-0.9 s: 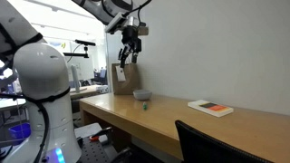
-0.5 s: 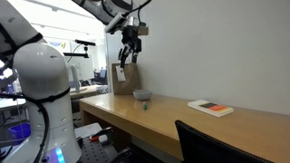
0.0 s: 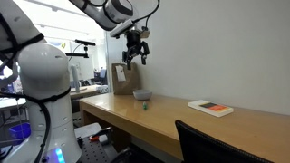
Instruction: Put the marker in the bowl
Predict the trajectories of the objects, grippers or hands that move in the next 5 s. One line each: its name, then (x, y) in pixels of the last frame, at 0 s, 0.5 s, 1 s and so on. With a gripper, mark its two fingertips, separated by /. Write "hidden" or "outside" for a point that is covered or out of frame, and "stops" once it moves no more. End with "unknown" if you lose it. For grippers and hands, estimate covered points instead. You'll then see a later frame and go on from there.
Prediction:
green marker: (145, 105) (145, 105) (145, 105) (145, 105) (145, 105) (145, 106) (147, 106) (151, 106) (155, 96) (154, 88) (150, 89)
gripper: (144, 65)/(130, 70) (157, 73)/(142, 77) (161, 80)/(147, 83) (159, 89)/(145, 92) (150, 97)/(138, 99) (150, 104)/(138, 105) (151, 107)/(144, 107) (152, 106)/(149, 107) (158, 97)/(156, 97) (158, 86)/(156, 87) (154, 88)/(152, 89)

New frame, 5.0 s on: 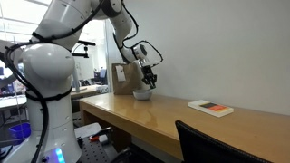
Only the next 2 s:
green marker: (150, 89) (144, 89) hidden hidden hidden
gripper: (154, 88)/(152, 89) (148, 87)/(146, 87) (153, 83)/(146, 86) (161, 80)/(151, 82) (159, 74)/(148, 77)

